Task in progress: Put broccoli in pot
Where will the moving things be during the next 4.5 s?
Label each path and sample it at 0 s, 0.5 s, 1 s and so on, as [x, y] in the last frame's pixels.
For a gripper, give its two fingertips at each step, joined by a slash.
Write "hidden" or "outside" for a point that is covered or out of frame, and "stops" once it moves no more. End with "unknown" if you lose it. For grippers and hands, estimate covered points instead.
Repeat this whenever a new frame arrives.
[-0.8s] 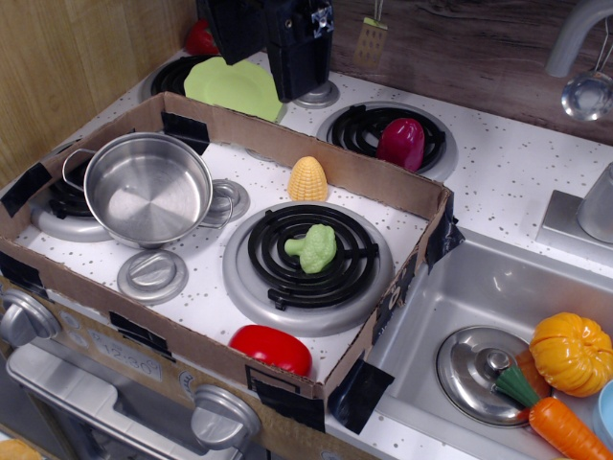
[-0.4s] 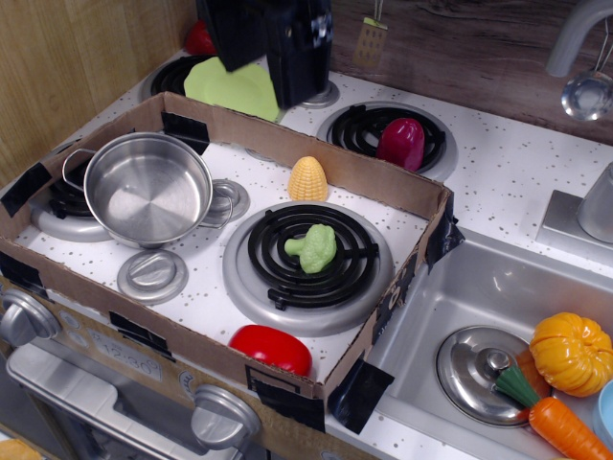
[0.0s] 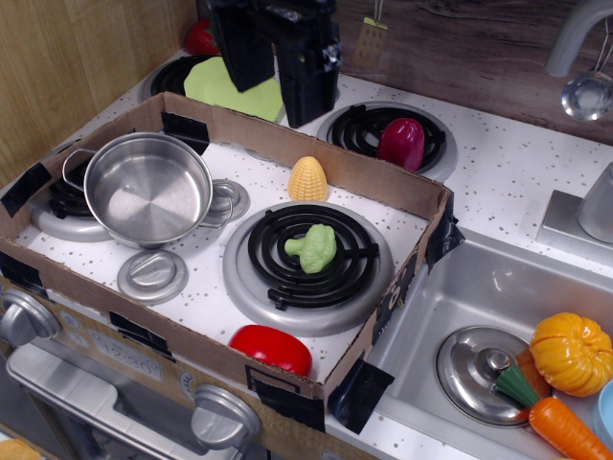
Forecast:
green toy broccoli: [313, 248] [313, 248] [313, 248] [313, 248] [313, 248] [312, 248] [300, 224] [254, 173] [167, 139] [162, 189]
black robot gripper: [250, 88]/[304, 122] [270, 138]/[328, 170] [280, 185]/[338, 217] [287, 219]/[341, 251] [292, 239]/[336, 266] [292, 241]/[329, 265] [282, 215]/[318, 238] [238, 160]/[274, 184] [150, 127]/[184, 148] [128, 122]/[163, 146]

